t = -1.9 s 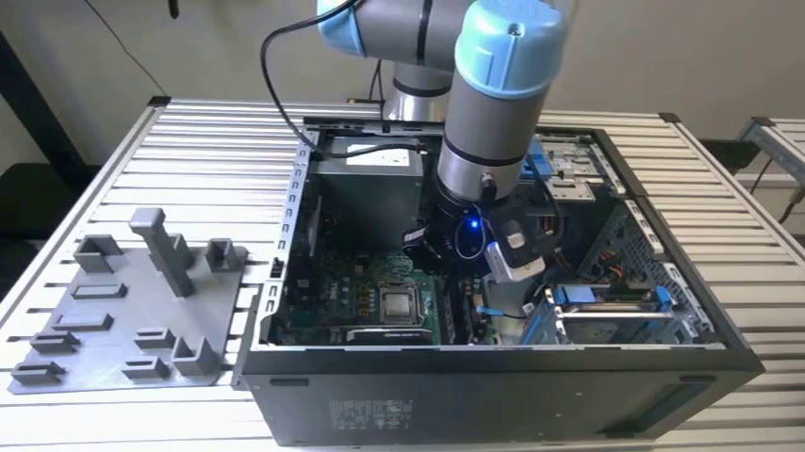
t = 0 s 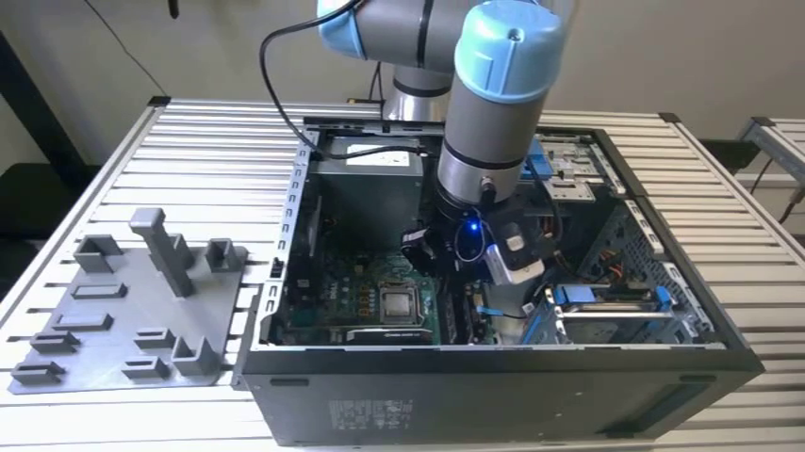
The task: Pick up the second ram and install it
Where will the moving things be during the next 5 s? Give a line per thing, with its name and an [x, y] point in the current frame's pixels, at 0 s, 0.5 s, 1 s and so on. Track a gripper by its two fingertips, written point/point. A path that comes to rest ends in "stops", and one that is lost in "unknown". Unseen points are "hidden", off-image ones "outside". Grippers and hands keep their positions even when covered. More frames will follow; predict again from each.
gripper: [454, 290]/[444, 289] [456, 289]/[442, 288] [458, 279]/[444, 278] [461, 268]/[447, 267] [463, 264]/[448, 263] [463, 265]/[448, 264] [461, 265]/[450, 264] stops

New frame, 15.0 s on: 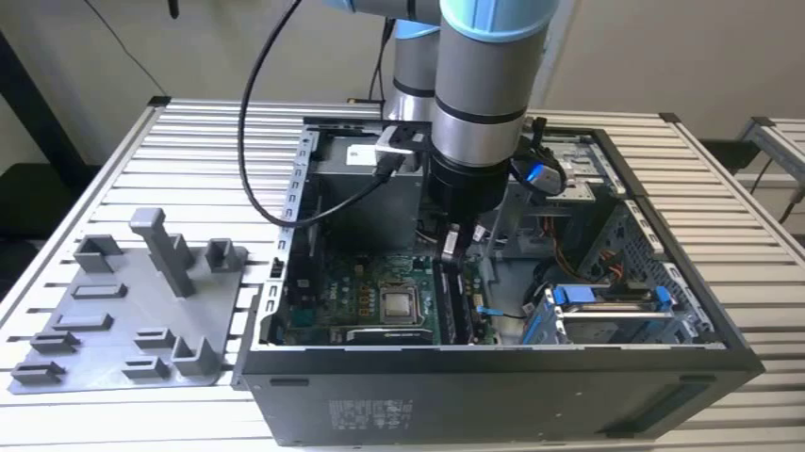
gripper: [452, 268]/[452, 268] [452, 269]/[452, 269] [451, 270]/[451, 271] [451, 272]/[451, 272] [450, 273]/[450, 274] [449, 275]/[449, 275] [448, 276]/[448, 276] [449, 278]/[449, 279] [450, 281]/[450, 281] [449, 285]/[449, 285] [448, 289]/[448, 290]

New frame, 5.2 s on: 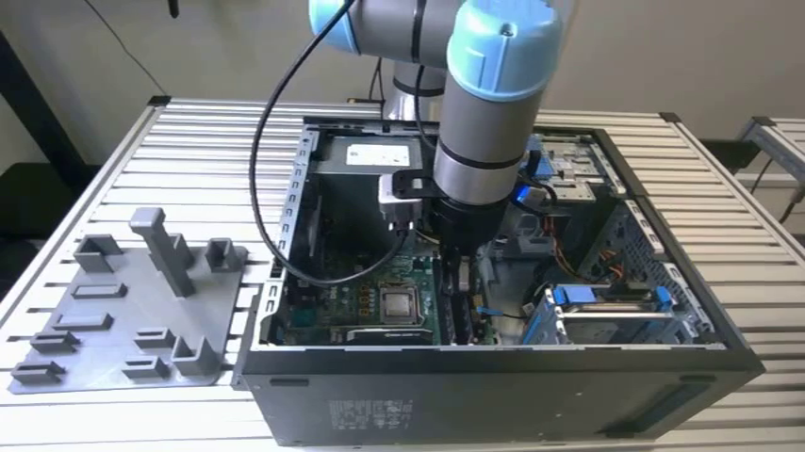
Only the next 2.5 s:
gripper: [448, 290]/[448, 291] [448, 287]/[448, 287] [450, 281]/[450, 281] [451, 276]/[451, 276] [452, 270]/[452, 270] [453, 269]/[453, 270]

